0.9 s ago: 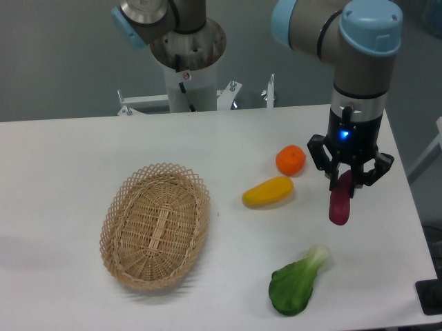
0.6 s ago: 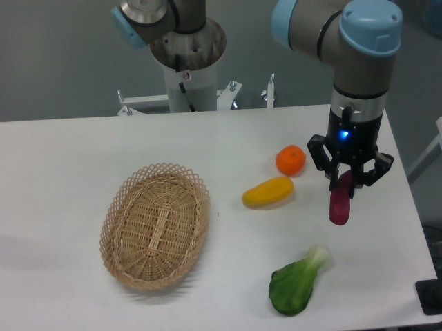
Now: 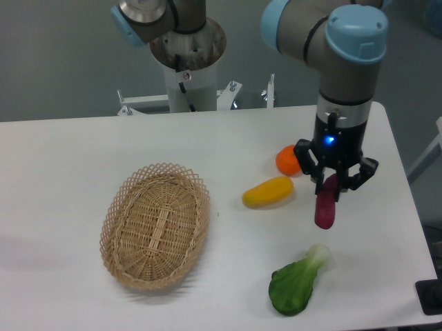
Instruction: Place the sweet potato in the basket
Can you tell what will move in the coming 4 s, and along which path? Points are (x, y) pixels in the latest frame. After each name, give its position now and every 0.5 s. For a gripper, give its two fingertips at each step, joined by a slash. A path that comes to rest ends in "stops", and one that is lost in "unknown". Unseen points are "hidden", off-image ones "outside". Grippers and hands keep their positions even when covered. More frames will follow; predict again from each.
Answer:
purple sweet potato: (326, 202) (269, 220) (202, 241) (180, 236) (158, 231) stops
gripper: (334, 196)/(327, 194) (273, 211)/(267, 209) (209, 235)/(202, 233) (174, 228)/(169, 225) (163, 226)/(160, 222) (164, 235)/(141, 213) (184, 253)/(152, 234) (274, 248)/(232, 235) (347, 209)/(305, 191)

